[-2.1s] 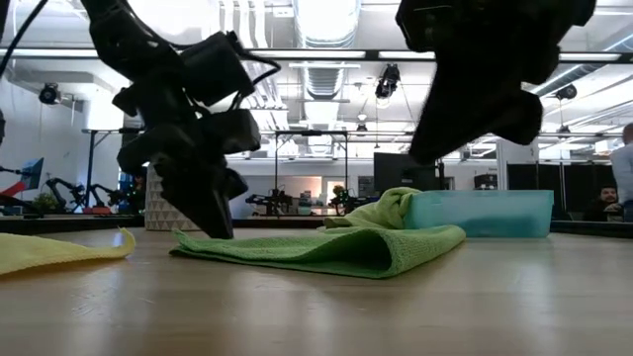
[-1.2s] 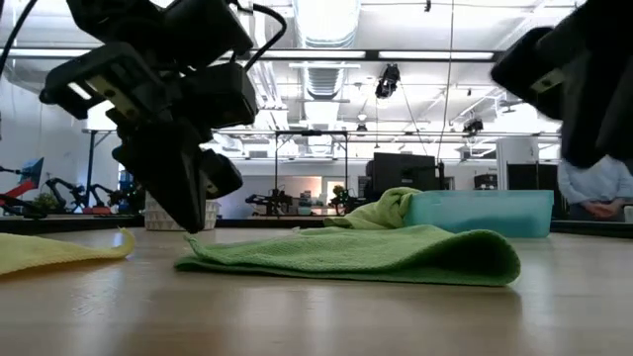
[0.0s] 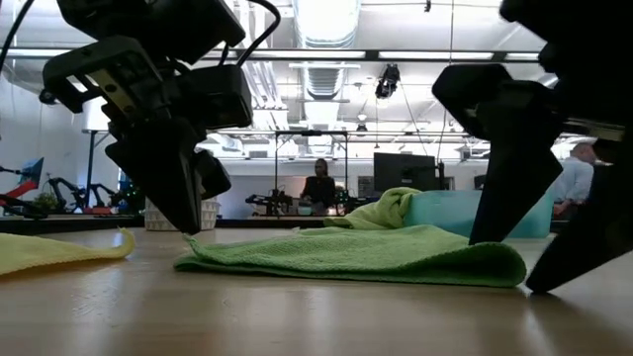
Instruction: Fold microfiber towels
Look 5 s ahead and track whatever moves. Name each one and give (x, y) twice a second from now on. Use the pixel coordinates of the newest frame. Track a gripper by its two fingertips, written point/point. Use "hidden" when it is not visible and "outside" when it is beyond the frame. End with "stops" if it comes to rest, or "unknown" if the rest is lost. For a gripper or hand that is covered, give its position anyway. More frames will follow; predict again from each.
green microfiber towel: (358, 255) (357, 255) (356, 255) (354, 244) (352, 229) (344, 198) (358, 168) (361, 213) (355, 222) (349, 232) (340, 241)
robot's left gripper: (192, 227)/(192, 227) (153, 213)/(125, 202) (220, 228)/(145, 250) (202, 287)/(152, 304) (181, 268)/(180, 268) (130, 170)/(130, 170) (149, 3)/(149, 3) (210, 136)/(210, 136) (246, 166)/(246, 166) (251, 182)/(251, 182) (243, 204)/(242, 204)
robot's right gripper: (502, 294)/(462, 265) (480, 290)/(475, 286) (478, 281)/(475, 280) (491, 282)/(488, 281) (493, 254)/(490, 254) (558, 124)/(554, 127) outside (530, 129)/(528, 131) (462, 159)/(461, 160) (444, 181)/(444, 182) (447, 224)/(446, 225)

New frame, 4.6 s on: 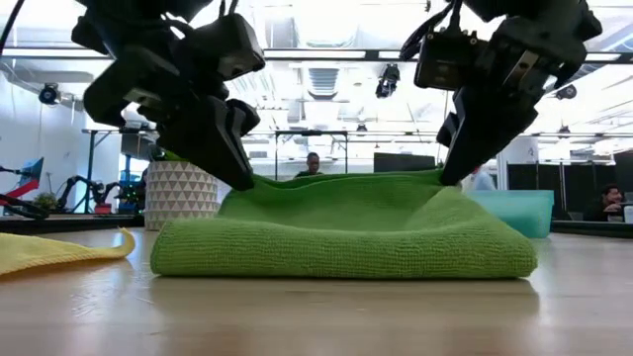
green microfiber towel: (348, 233) (338, 242) (342, 244) (342, 245) (344, 247) (347, 252) (356, 257) stops
robot's left gripper: (251, 185)/(251, 185) (240, 210)/(237, 210) (253, 203)/(248, 203) (276, 204)/(275, 204) (253, 254)/(252, 254) (191, 245)/(191, 245) (247, 139)/(247, 139) (218, 155)/(209, 156) (238, 227)/(158, 242) (247, 231)/(160, 258) (245, 284)/(170, 315)
robot's right gripper: (444, 184)/(444, 185) (443, 230)/(442, 230) (407, 192)/(409, 195) (433, 154)/(434, 170) (467, 213)/(466, 216) (456, 250)/(456, 250) (409, 141)/(409, 141) (435, 68)/(432, 77) (474, 188)/(416, 194) (463, 173)/(418, 180) (461, 173)/(422, 181)

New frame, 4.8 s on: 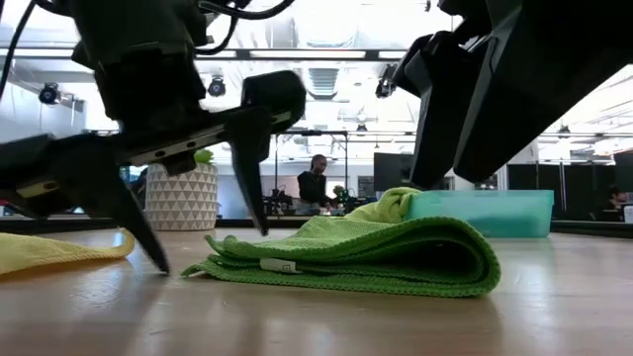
green microfiber towel: (361, 257) (360, 257) (359, 258) (358, 258) (361, 259) (363, 260) (361, 254) (343, 213) (345, 194) (367, 194) (391, 203)
robot's left gripper: (262, 233)/(176, 270) (216, 314)/(176, 330) (196, 324)/(194, 325) (204, 320)/(204, 320) (204, 320)/(203, 320) (210, 317)/(210, 317) (219, 296)/(219, 296) (185, 199)/(185, 199) (196, 156)/(196, 156) (244, 175)/(244, 175) (294, 178)/(294, 178)
robot's right gripper: (459, 171)/(420, 180) (464, 175)/(425, 183) (460, 177)/(421, 182) (472, 215)/(405, 199) (528, 280)/(443, 254) (514, 298)/(432, 274) (454, 275)/(449, 273) (434, 176)/(433, 177) (458, 156)/(458, 156) (461, 124)/(461, 125) (487, 170)/(486, 171)

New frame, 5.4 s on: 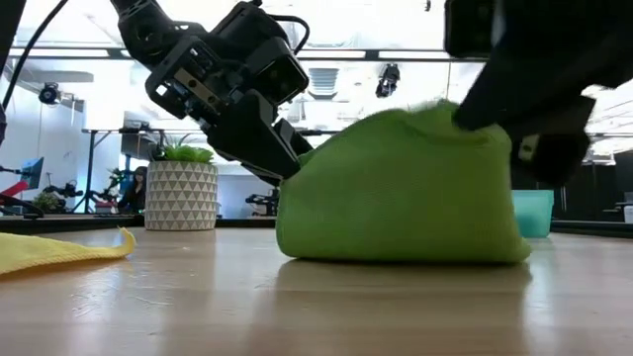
green microfiber towel: (401, 196) (391, 212) (391, 217) (391, 218) (396, 210) (408, 209) (418, 216) (425, 213) (427, 215) (451, 219) (477, 217)
robot's left gripper: (299, 176)/(299, 176) (300, 176)/(300, 176) (303, 172)/(303, 172) (309, 164)/(309, 164) (323, 146)/(323, 146) (344, 148)/(344, 148) (361, 154)/(361, 154) (377, 139)/(377, 139) (380, 150)/(380, 150) (414, 153)/(414, 153) (436, 170)/(436, 170)
robot's right gripper: (484, 121)/(483, 130) (465, 132)/(467, 147) (428, 199)/(428, 199) (445, 218)/(445, 218) (450, 267)/(450, 267) (497, 144)/(497, 144) (462, 167)/(462, 167) (406, 226)/(406, 226) (473, 152)/(473, 152) (496, 170)/(496, 170) (514, 133)/(514, 133)

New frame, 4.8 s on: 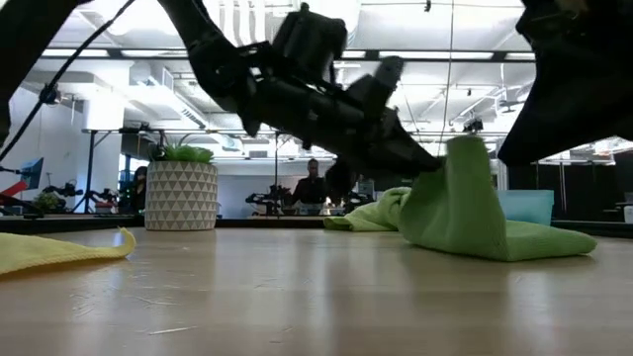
green microfiber towel: (477, 218) (477, 217) (477, 216) (479, 216) (490, 218) (509, 186) (507, 208) (484, 220) (453, 223) (430, 223) (417, 225)
robot's left gripper: (434, 166)/(434, 166) (435, 170)/(435, 170) (435, 169)/(435, 169) (435, 168)/(435, 168) (433, 178)/(433, 178) (403, 95)/(403, 95) (393, 165)/(393, 165) (380, 203)/(380, 203) (356, 223)/(356, 223) (345, 245)/(345, 245) (344, 242)/(344, 242)
robot's right gripper: (505, 158)/(505, 158) (516, 98)/(522, 107) (459, 119)/(506, 162) (445, 167)/(490, 192) (506, 178)/(506, 178) (628, 160)/(628, 160) (609, 182)/(609, 182) (549, 190)/(549, 190) (501, 187)/(501, 187) (461, 194)/(461, 194) (457, 220)/(457, 220)

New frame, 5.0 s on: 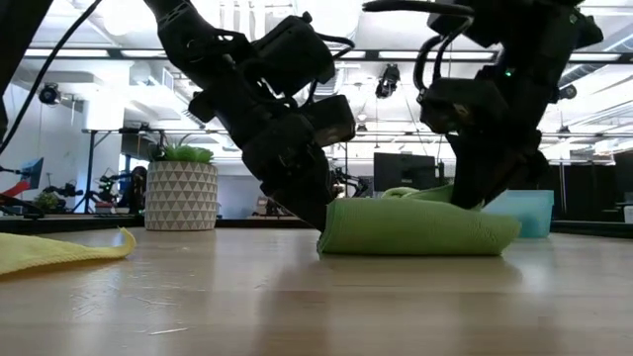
green microfiber towel: (417, 225) (411, 226) (396, 230) (394, 228) (392, 226) (391, 227) (390, 230) (387, 231) (388, 230) (378, 229) (378, 236)
robot's left gripper: (344, 242)/(344, 242) (351, 202)/(351, 202) (309, 243)/(309, 243) (308, 244)/(308, 244) (309, 244)/(309, 244) (309, 241)/(309, 241) (310, 240)/(310, 240) (315, 194)/(320, 188) (305, 213)/(319, 201) (299, 240)/(299, 240) (282, 240)/(283, 238)
robot's right gripper: (457, 220)/(457, 220) (460, 247)/(460, 247) (447, 243)/(448, 243) (431, 219)/(443, 224) (405, 184)/(408, 192) (395, 143)/(396, 155) (398, 225)/(396, 228) (394, 231)/(392, 236) (392, 81)/(404, 122) (472, 46)/(512, 104) (406, 189)/(463, 260)

